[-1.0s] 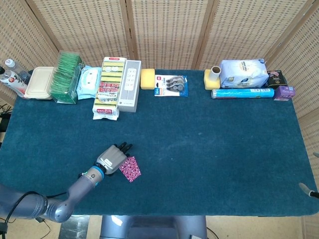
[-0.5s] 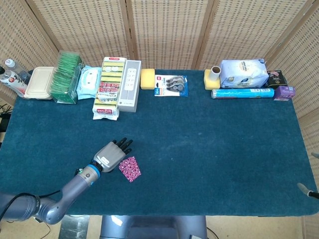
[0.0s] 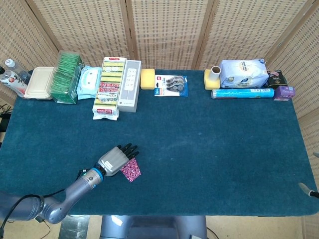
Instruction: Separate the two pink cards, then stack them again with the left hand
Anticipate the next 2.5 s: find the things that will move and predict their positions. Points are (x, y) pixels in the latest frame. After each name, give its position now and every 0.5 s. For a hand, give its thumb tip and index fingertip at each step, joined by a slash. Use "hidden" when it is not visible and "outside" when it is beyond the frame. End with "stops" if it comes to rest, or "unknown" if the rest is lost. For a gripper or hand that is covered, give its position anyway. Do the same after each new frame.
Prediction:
left robot hand: (120, 169)/(139, 152) (121, 169)/(141, 154) (121, 170)/(137, 157) (122, 170)/(136, 158) (120, 169)/(139, 153) (100, 164)/(118, 137)

